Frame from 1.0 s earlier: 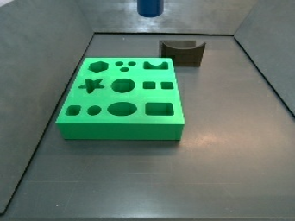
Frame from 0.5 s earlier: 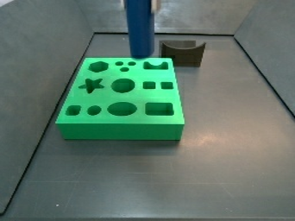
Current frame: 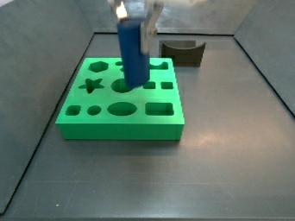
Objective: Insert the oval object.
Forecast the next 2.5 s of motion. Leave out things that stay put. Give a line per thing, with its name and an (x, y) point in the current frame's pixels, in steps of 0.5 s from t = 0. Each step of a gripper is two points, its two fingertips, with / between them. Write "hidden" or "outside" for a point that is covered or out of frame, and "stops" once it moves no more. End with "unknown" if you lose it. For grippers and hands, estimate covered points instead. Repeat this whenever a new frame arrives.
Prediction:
blue oval peg: (134, 53) (131, 65) (126, 75) (122, 83) (119, 91) (123, 101)
gripper: (144, 50)/(127, 45) (138, 69)/(128, 60) (128, 74)/(126, 63) (121, 84)/(123, 71) (116, 94)/(119, 81) (123, 110)/(127, 97)

